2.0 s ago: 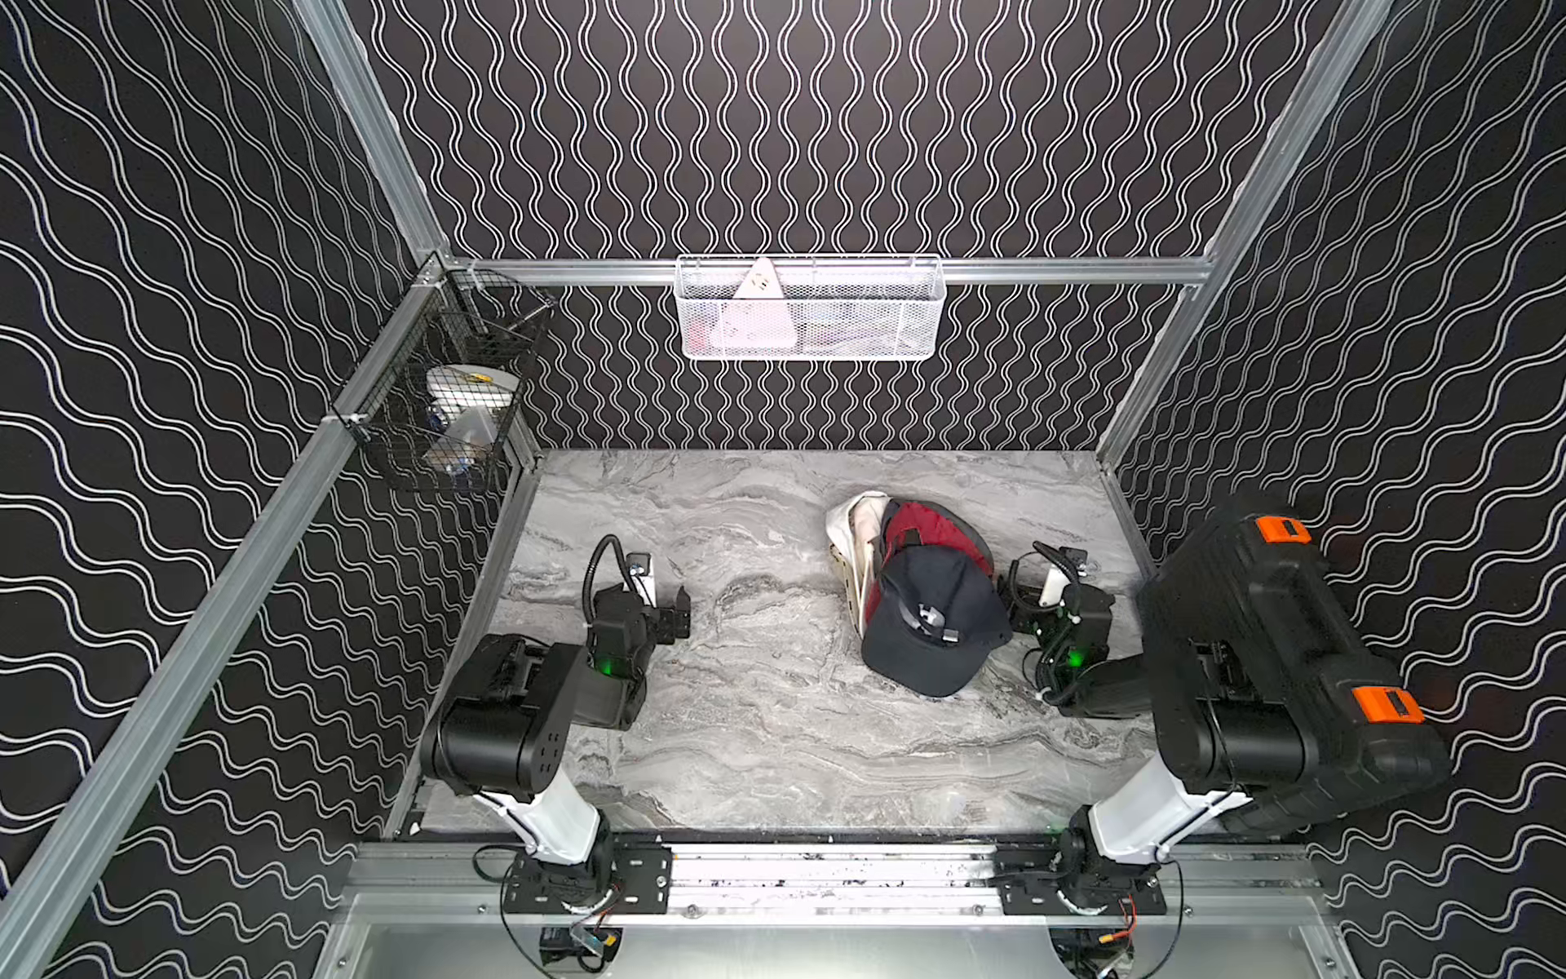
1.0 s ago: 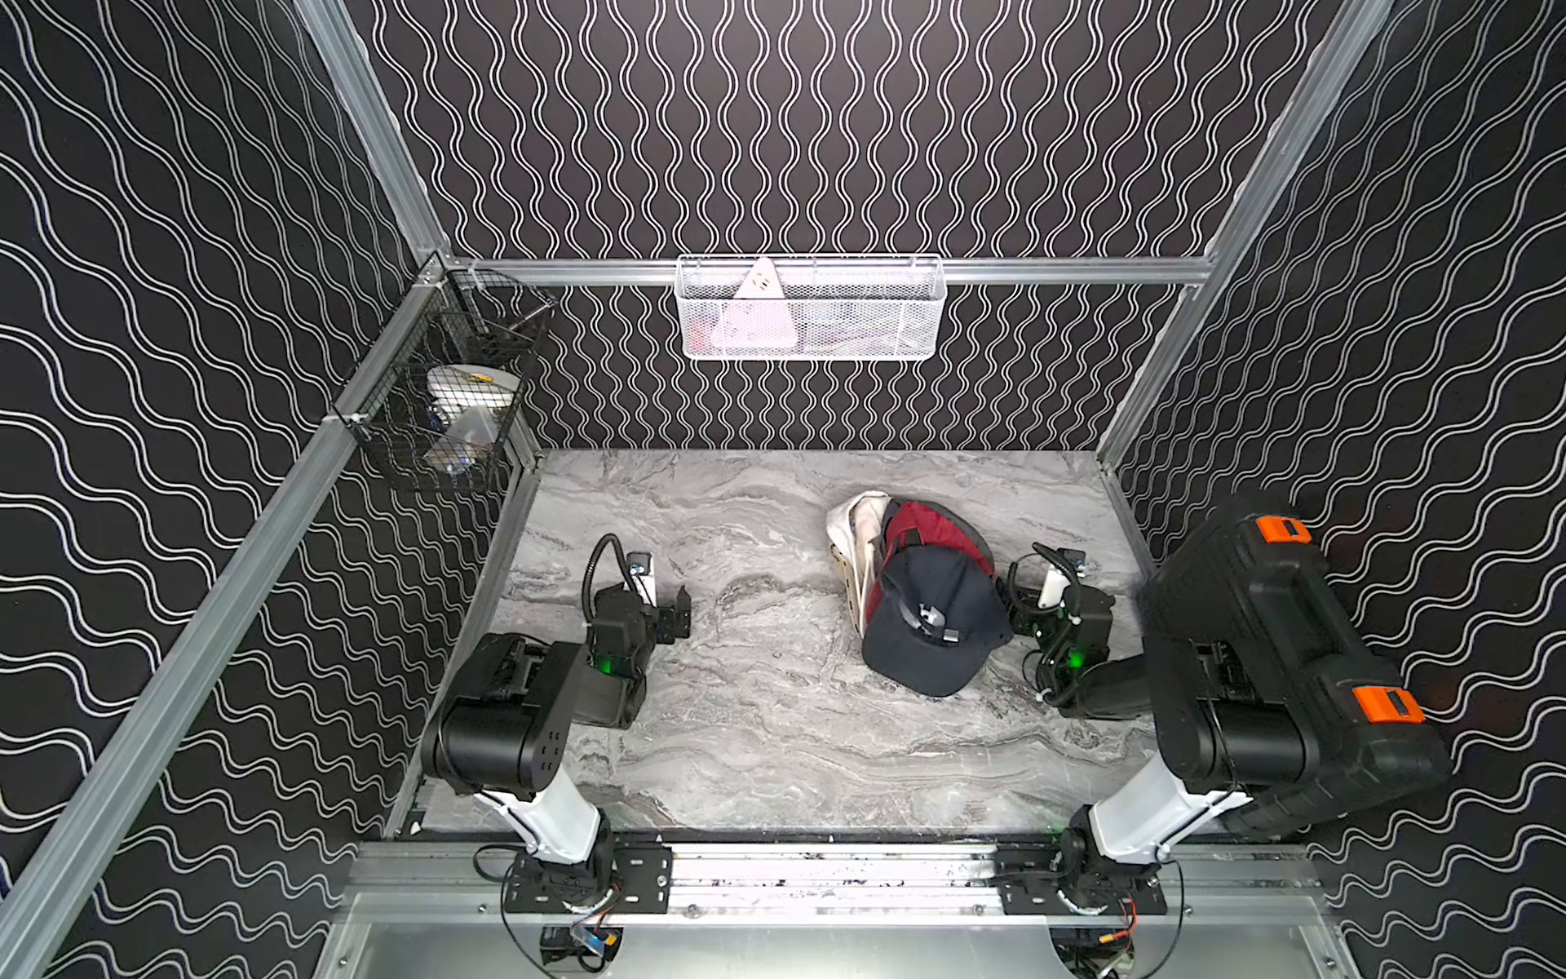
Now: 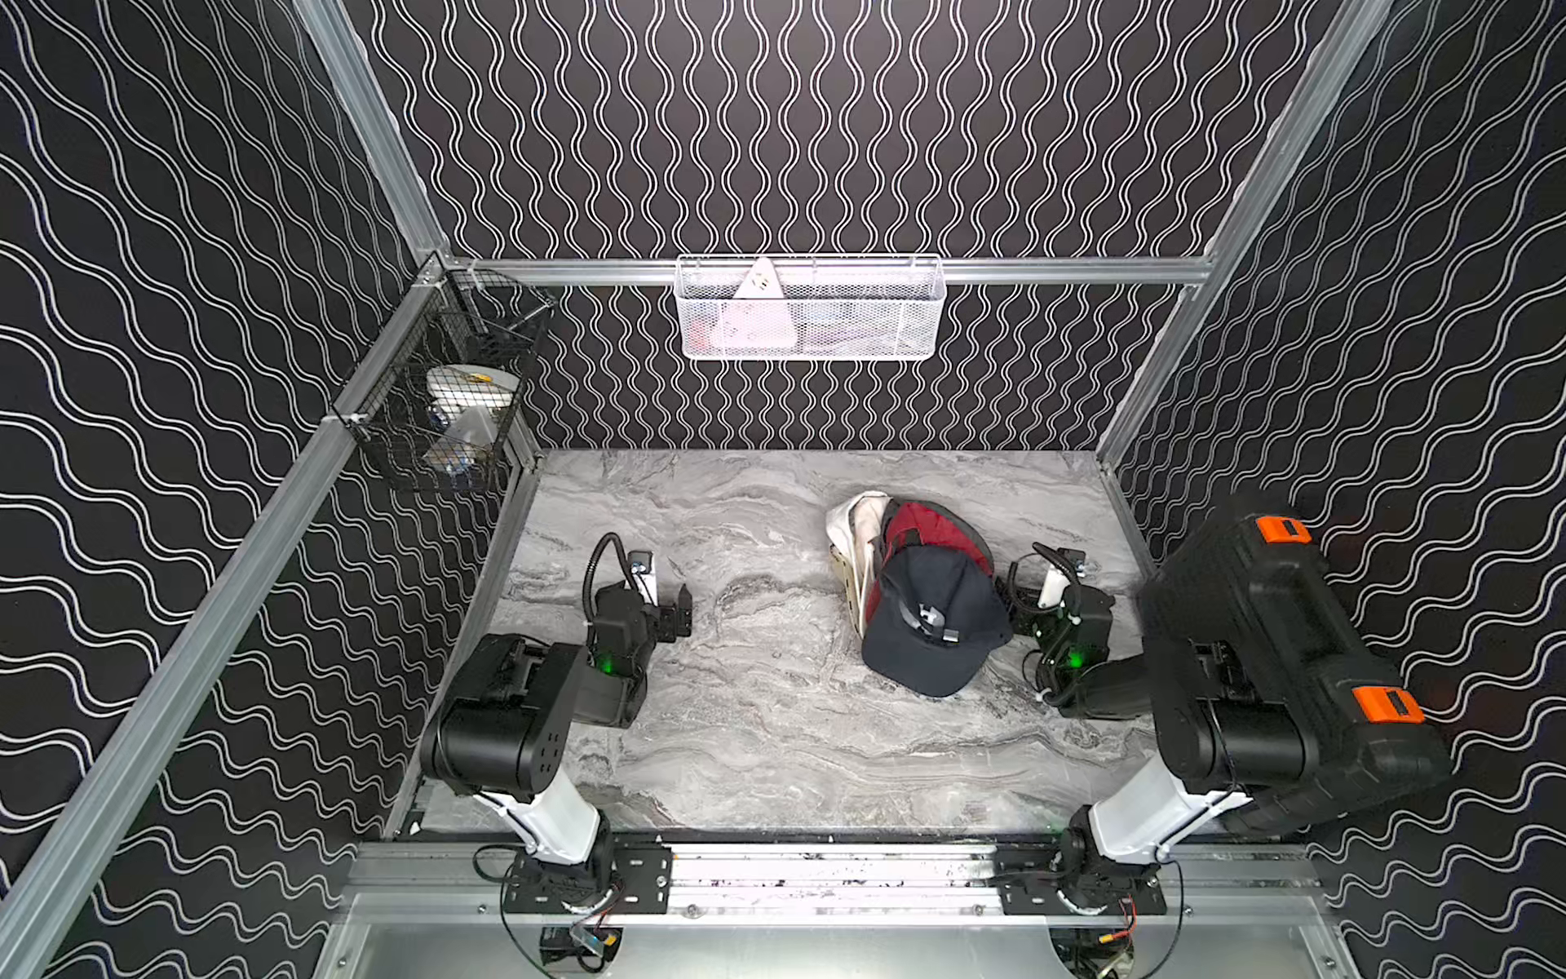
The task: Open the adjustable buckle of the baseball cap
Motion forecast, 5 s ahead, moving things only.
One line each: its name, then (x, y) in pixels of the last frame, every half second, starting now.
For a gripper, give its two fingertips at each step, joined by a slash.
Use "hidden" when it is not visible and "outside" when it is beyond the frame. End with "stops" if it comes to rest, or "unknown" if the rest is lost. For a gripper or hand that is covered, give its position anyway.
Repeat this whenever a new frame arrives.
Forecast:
navy baseball cap: (935, 619) (935, 619) (935, 619) (935, 619) (935, 619) (935, 619) (937, 616) (943, 609) (946, 597) (961, 599) (946, 602)
robot's left gripper: (627, 584)/(684, 588) (625, 575)/(683, 579) (632, 522)/(699, 524) (743, 552)/(810, 580) (798, 593)/(863, 636) (800, 618)/(865, 662) (803, 621)/(867, 665) (817, 615)/(880, 656) (846, 617)/(909, 661) (883, 619)/(946, 667) (917, 617)/(982, 667)
robot's right gripper: (1000, 580)/(1055, 589) (1000, 581)/(1055, 591) (1028, 545)/(1090, 555) (1023, 550)/(1069, 588) (1006, 599)/(1032, 628) (993, 617)/(1023, 648) (991, 615)/(1000, 625) (992, 595)/(992, 595) (1000, 577)/(1000, 578) (994, 577)/(995, 578) (987, 578)/(988, 579)

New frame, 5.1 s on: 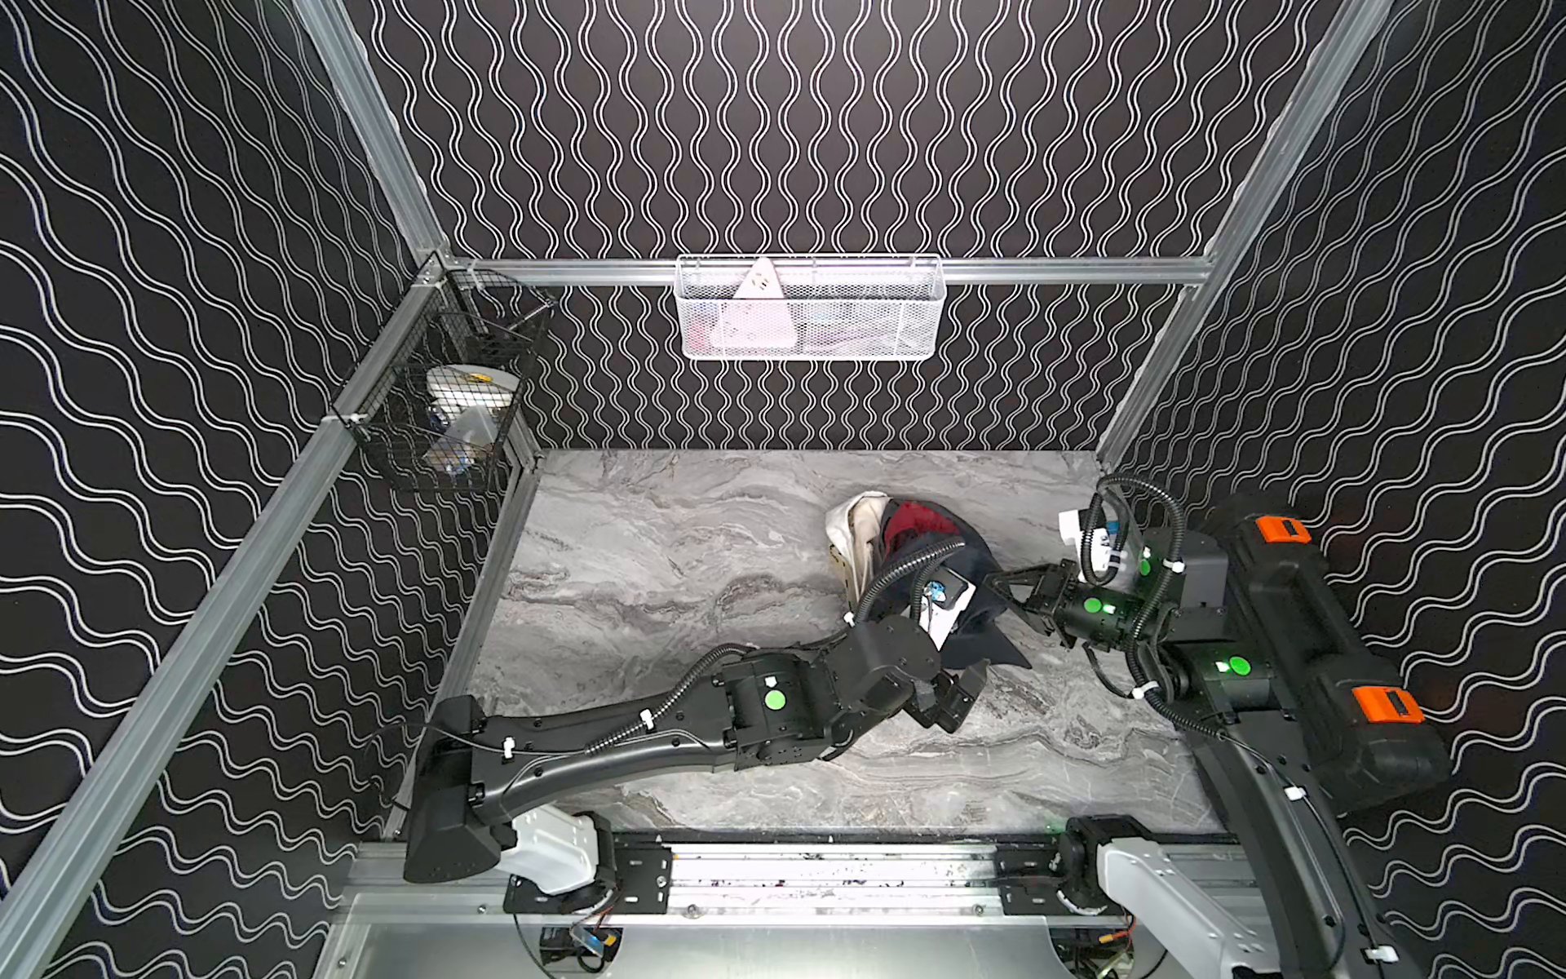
navy baseball cap: (942, 602) (930, 614) (928, 610) (922, 604) (919, 599) (910, 597) (911, 585) (921, 535) (912, 528) stops
robot's left gripper: (919, 614)/(985, 664) (911, 583)/(973, 615) (920, 592)/(937, 599) (911, 587)/(914, 589) (878, 579)/(880, 580) (846, 578)/(849, 579) (824, 573)/(852, 581) (847, 602)/(896, 641) (887, 593)/(935, 637) (878, 549)/(922, 581) (880, 544)/(911, 566)
robot's right gripper: (985, 580)/(985, 581) (953, 594)/(953, 595) (950, 589)/(950, 590) (954, 584)/(955, 585) (956, 577)/(956, 578) (955, 576)/(956, 577) (950, 571)/(950, 571) (959, 498)/(960, 499) stops

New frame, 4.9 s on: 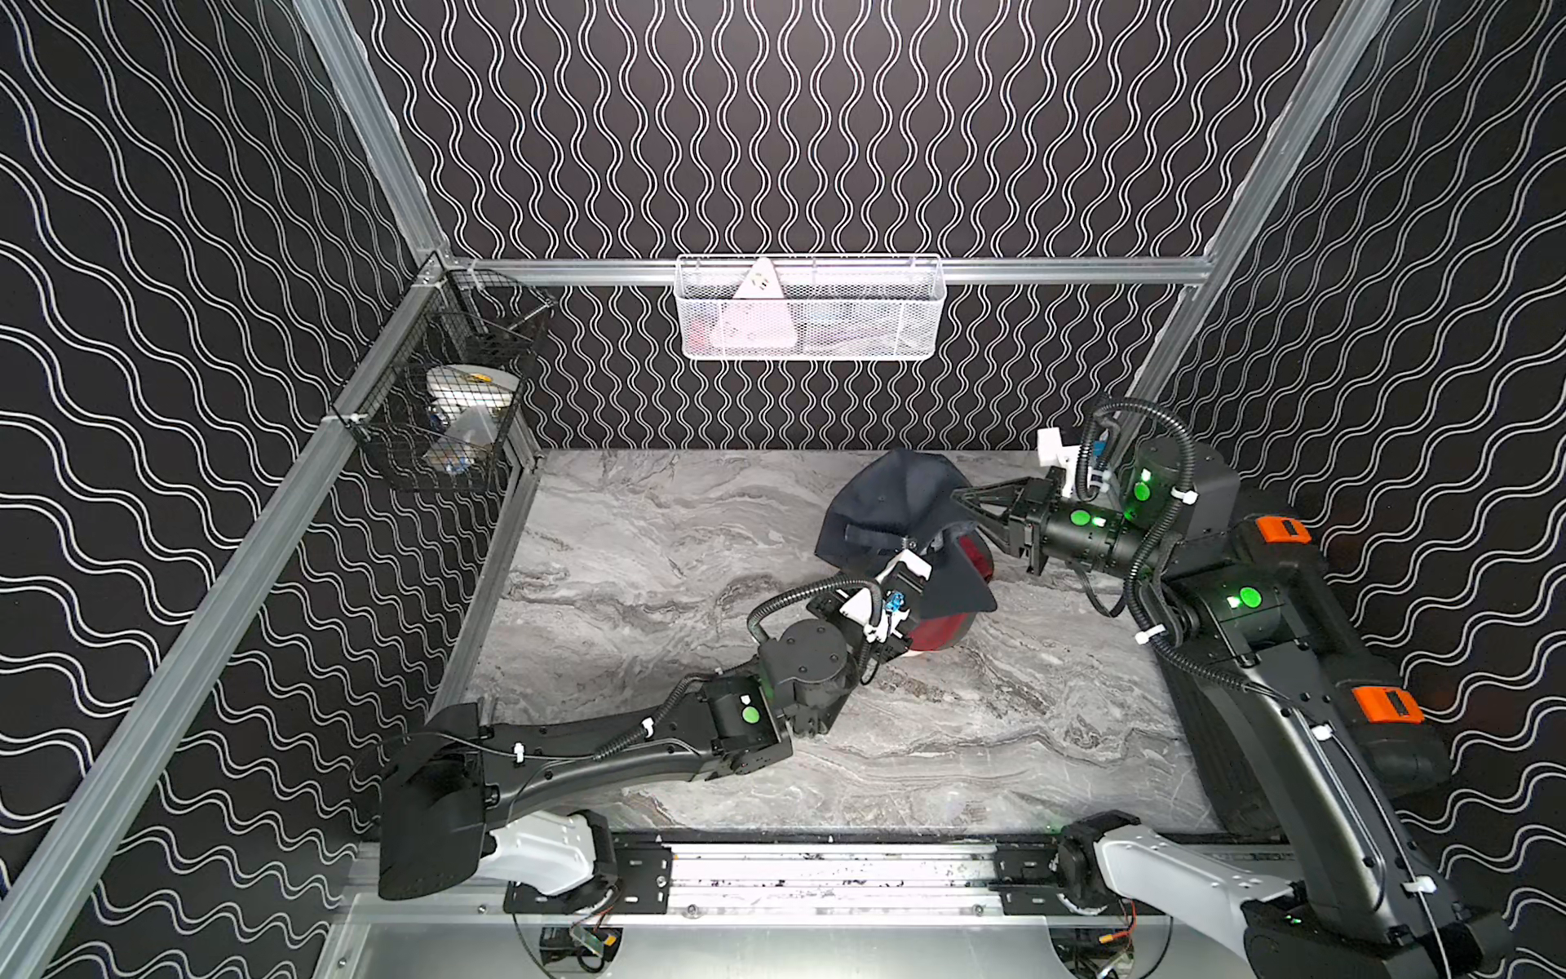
navy baseball cap: (903, 531) (900, 536) (898, 551) (885, 577) (871, 604) (854, 641) (859, 627) (869, 644) stops
robot's left gripper: (880, 545)/(914, 570) (880, 536)/(900, 550) (884, 550)/(887, 551) (885, 543)/(887, 546) (869, 554)/(871, 557) (867, 560)/(869, 563) (869, 571)/(871, 574) (876, 586)/(878, 588) stops
robot's right gripper: (952, 496)/(952, 497) (948, 499)/(948, 500) (938, 514)/(939, 515) (949, 522)/(964, 535) (944, 567)/(968, 569) (900, 602)/(932, 589) (881, 589)/(902, 578) (895, 581)/(896, 581) (901, 584)/(902, 583) (907, 580)/(908, 579) (892, 595)/(911, 586)

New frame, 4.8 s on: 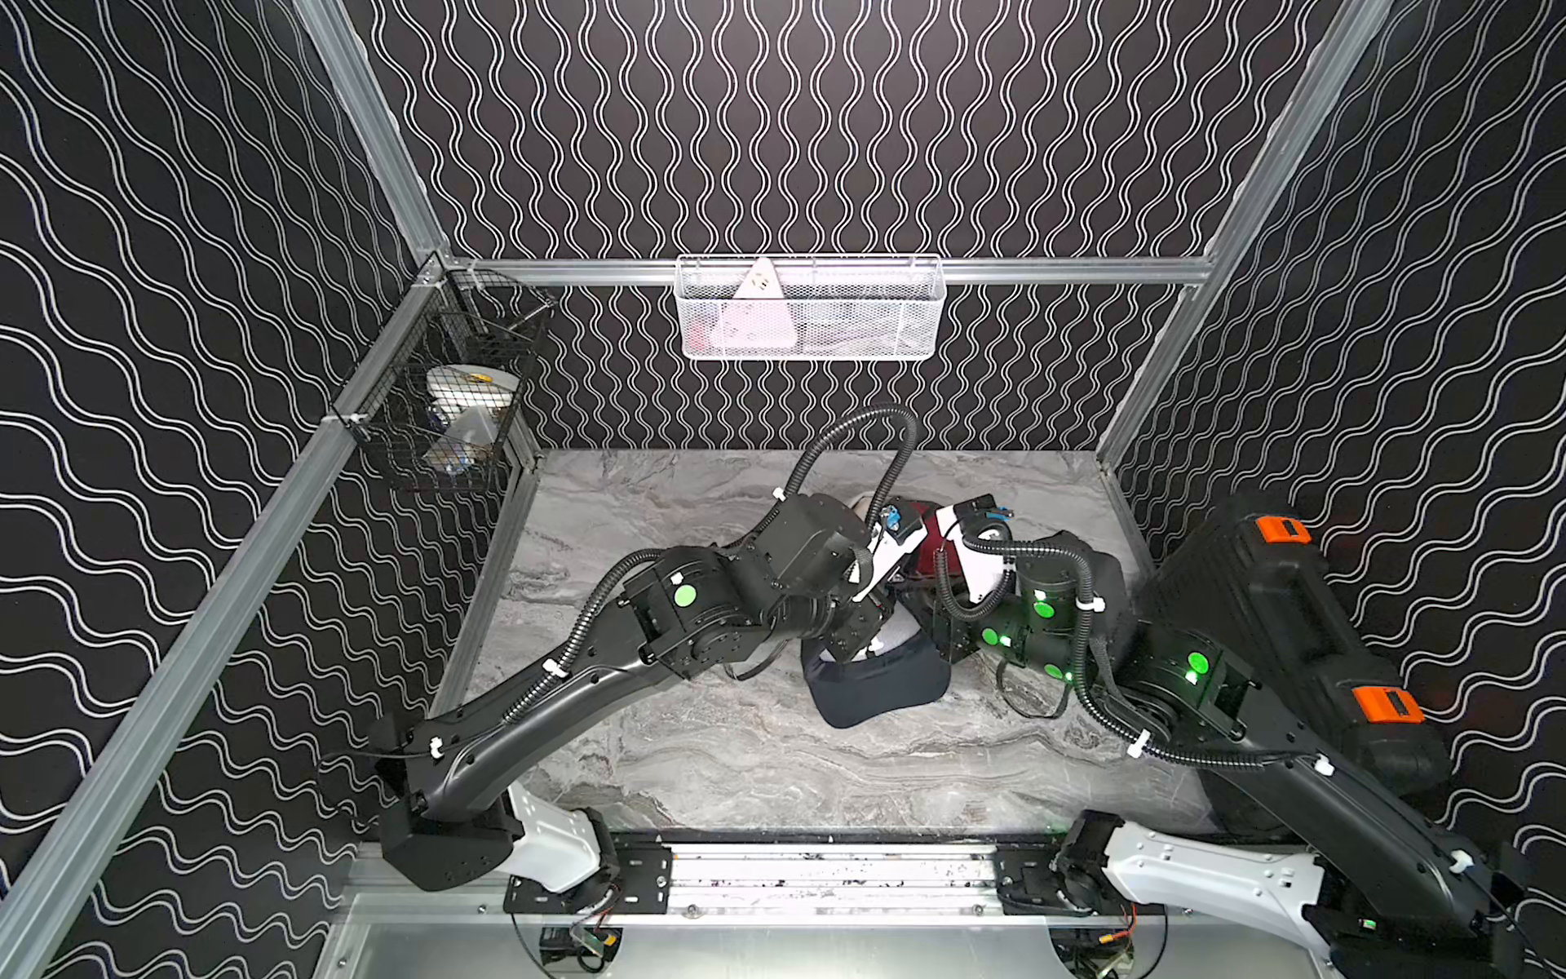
navy baseball cap: (874, 649) (867, 650) (866, 656) (867, 664) (870, 674) (873, 674) (878, 671) (884, 673) (888, 688) (897, 691) (905, 687)
robot's left gripper: (881, 592)/(883, 595) (880, 594)/(882, 597) (876, 597)/(878, 599) (875, 611)/(877, 614) (887, 609)/(889, 611) (895, 598)/(897, 600) (893, 610)/(895, 612) (896, 619)/(897, 621) (899, 633)/(900, 635) (905, 643)/(906, 645) (908, 644)/(910, 646)
robot's right gripper: (898, 590)/(910, 584) (886, 594)/(908, 583) (883, 602)/(907, 588) (887, 610)/(912, 595) (902, 641)/(928, 619) (884, 651)/(923, 610) (899, 642)/(935, 603) (905, 626)/(924, 604) (910, 628)/(923, 613) (922, 629)/(924, 626) (937, 612)/(939, 610)

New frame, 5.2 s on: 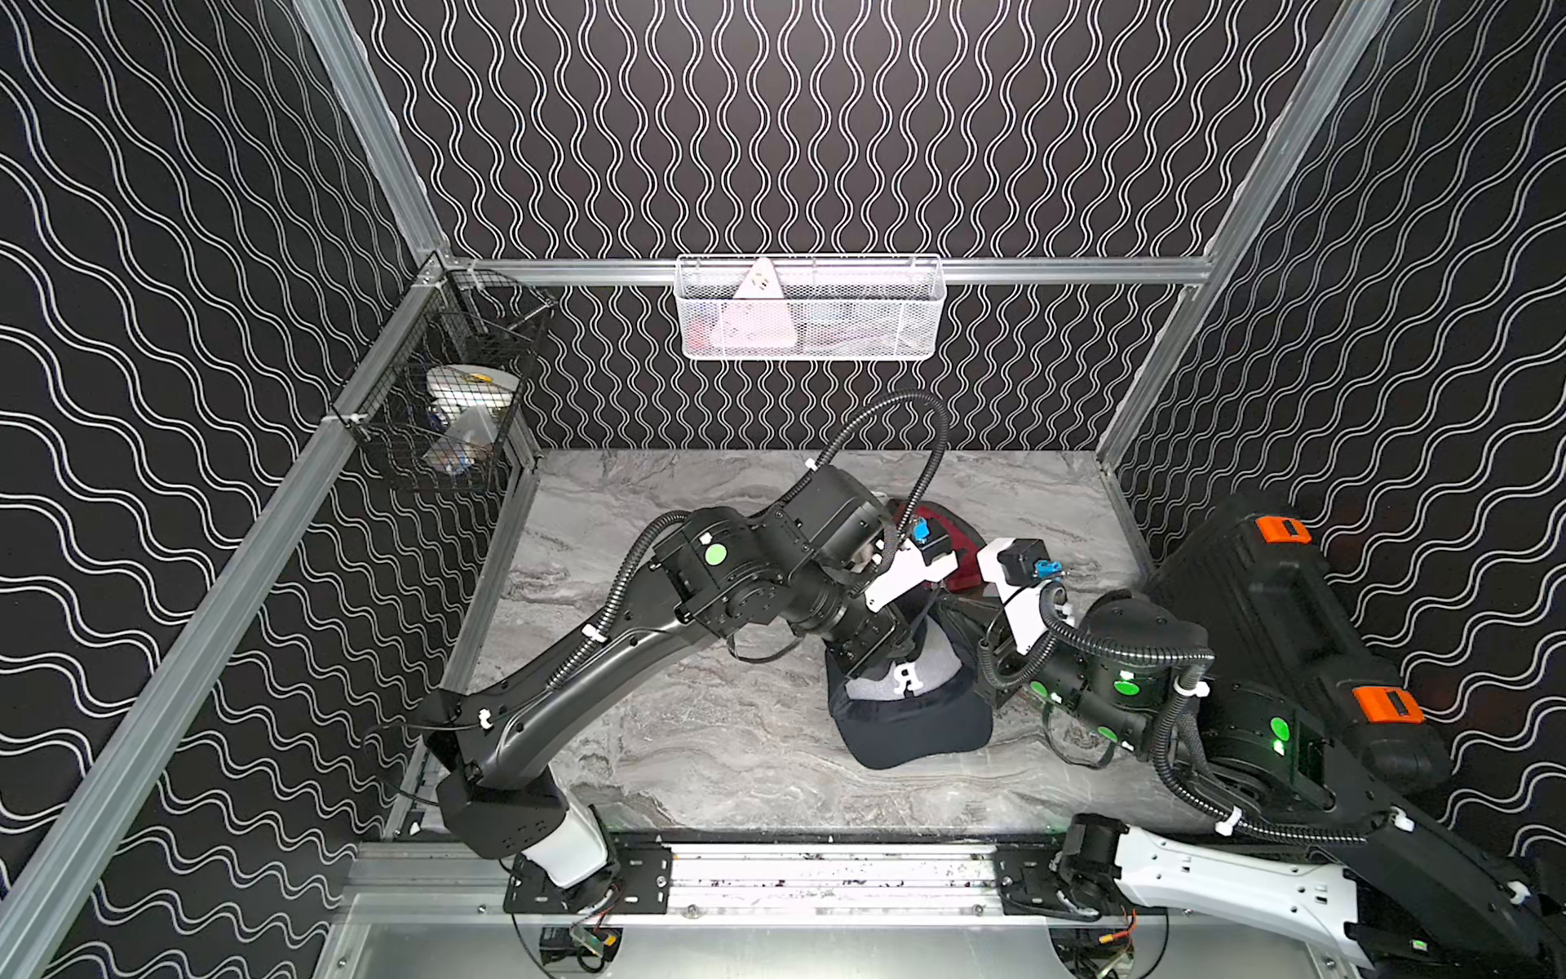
navy baseball cap: (908, 683) (913, 666) (915, 656) (852, 644) (773, 633) (704, 623) (677, 615) (648, 590) (629, 556) (595, 568) (590, 565)
robot's left gripper: (907, 646)/(909, 648) (903, 650)/(905, 652) (884, 650)/(885, 653) (831, 564)/(833, 565) (766, 559)/(768, 559) (723, 518)/(725, 518) (644, 518)/(646, 518) (602, 491)/(604, 490) (578, 464)/(604, 453) (694, 456)/(737, 458) (846, 513)/(884, 530)
robot's right gripper: (943, 602)/(945, 600) (961, 584)/(964, 582) (969, 573)/(973, 571) (894, 627)/(905, 620) (884, 627)/(905, 614) (895, 622)/(925, 606) (893, 626)/(931, 607) (898, 629)/(938, 609) (907, 632)/(947, 612) (923, 614)/(968, 597) (967, 606)/(1017, 596)

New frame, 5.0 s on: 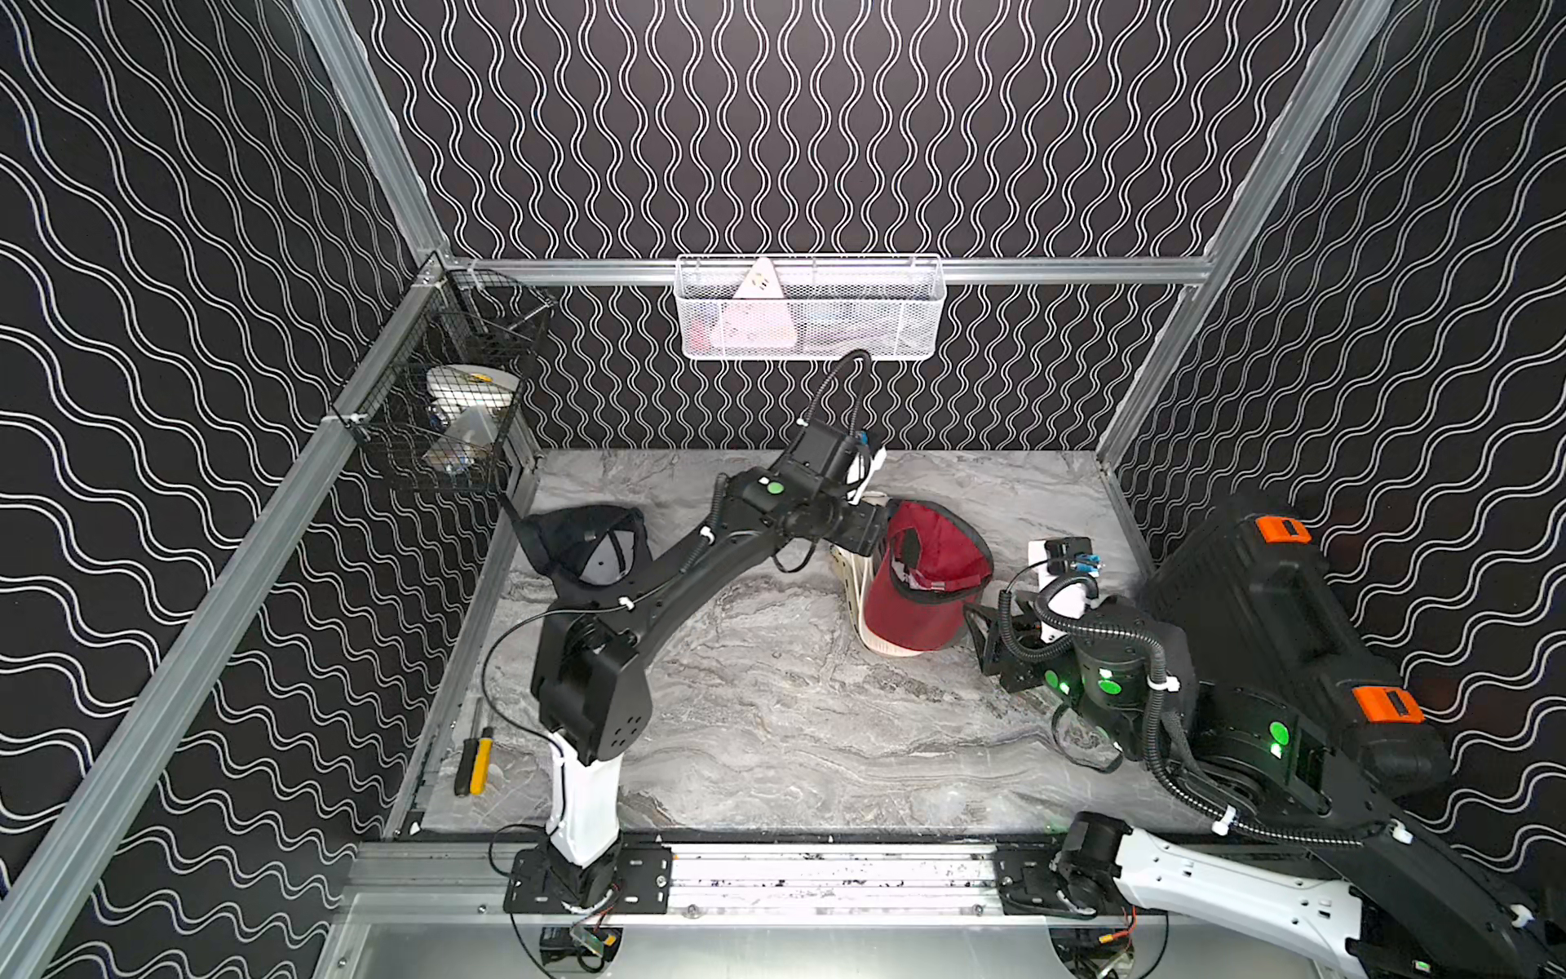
red baseball cap: (927, 573) (927, 573) (925, 573) (928, 566) (912, 561) (878, 562) (856, 575) (853, 581) (852, 583) (834, 592) (820, 592)
robot's left gripper: (846, 513)/(884, 530) (866, 522)/(902, 541) (891, 538)/(894, 540) (901, 532)/(904, 534) (879, 527)/(883, 528) (824, 536)/(828, 538) (806, 551)/(809, 553) (804, 560)/(808, 562) (801, 555)/(804, 556) (779, 559)/(783, 561) (767, 565)/(771, 566)
robot's right gripper: (967, 606)/(1017, 596) (972, 609)/(1022, 601) (976, 612)/(1024, 605) (983, 616)/(1029, 611) (1000, 614)/(1044, 612) (986, 619)/(1028, 618) (965, 609)/(1006, 604) (919, 599)/(962, 591) (903, 596)/(948, 587) (899, 597)/(943, 592) (895, 596)/(935, 595)

